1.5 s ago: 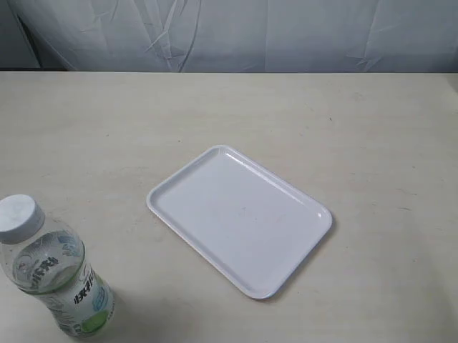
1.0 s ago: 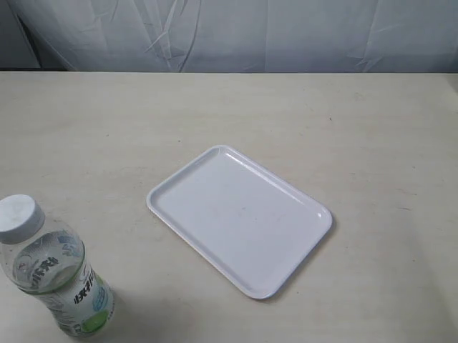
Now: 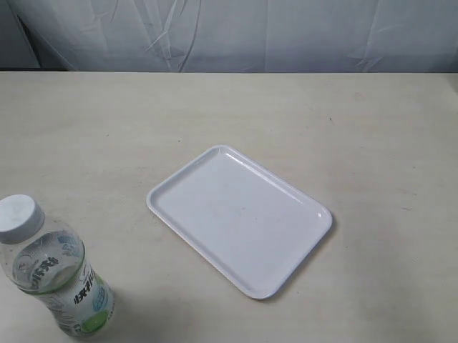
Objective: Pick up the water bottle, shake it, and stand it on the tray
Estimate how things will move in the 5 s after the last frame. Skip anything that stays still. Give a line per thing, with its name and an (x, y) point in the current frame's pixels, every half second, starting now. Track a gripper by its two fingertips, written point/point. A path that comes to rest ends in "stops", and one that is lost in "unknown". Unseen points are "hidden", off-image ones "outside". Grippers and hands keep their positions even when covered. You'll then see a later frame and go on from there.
clear water bottle with white cap: (57, 270) (57, 270) (57, 270) (57, 270) (57, 270) (57, 270) (76, 247) (124, 190) (172, 133) (202, 92) (198, 86)
robot's right gripper: outside (224, 58)/(253, 34) (124, 231)/(148, 149) (58, 251)/(86, 170) (43, 254)/(70, 181) (9, 292)/(36, 210) outside/(29, 197) (9, 304)/(35, 240) (78, 171)/(115, 117) (173, 116)/(219, 89) (197, 138)/(240, 109)

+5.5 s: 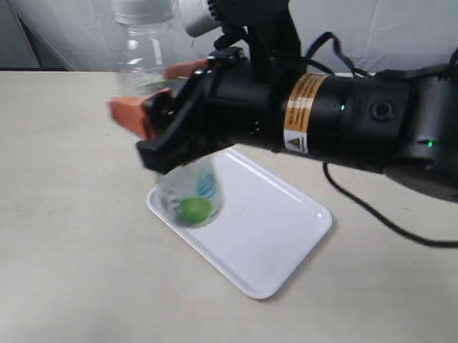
clear water bottle with white cap: (167, 114) (153, 136) (174, 99) (207, 84) (240, 69) (242, 96) (241, 126) (245, 146) (245, 155) stops
robot's right gripper: (100, 107)/(158, 73) (114, 145)/(167, 100) (126, 89)/(184, 67) (223, 73)/(272, 58) (215, 22)/(267, 8) (212, 96)/(256, 80) (209, 117)/(250, 99) (218, 145)/(257, 127) (218, 147)/(257, 128) (204, 151)/(255, 120) (209, 82)/(272, 49)

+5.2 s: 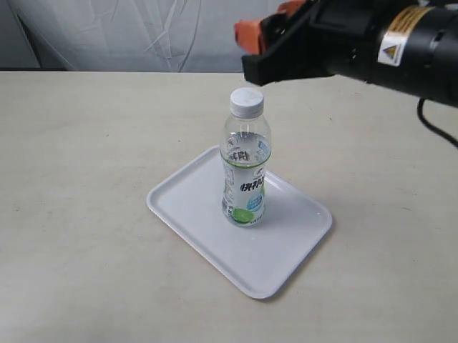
robot's right gripper: (239, 32)/(285, 11) (340, 12)/(342, 11) (355, 90)/(357, 89) (426, 70)/(427, 70) outside outside outside outside stops

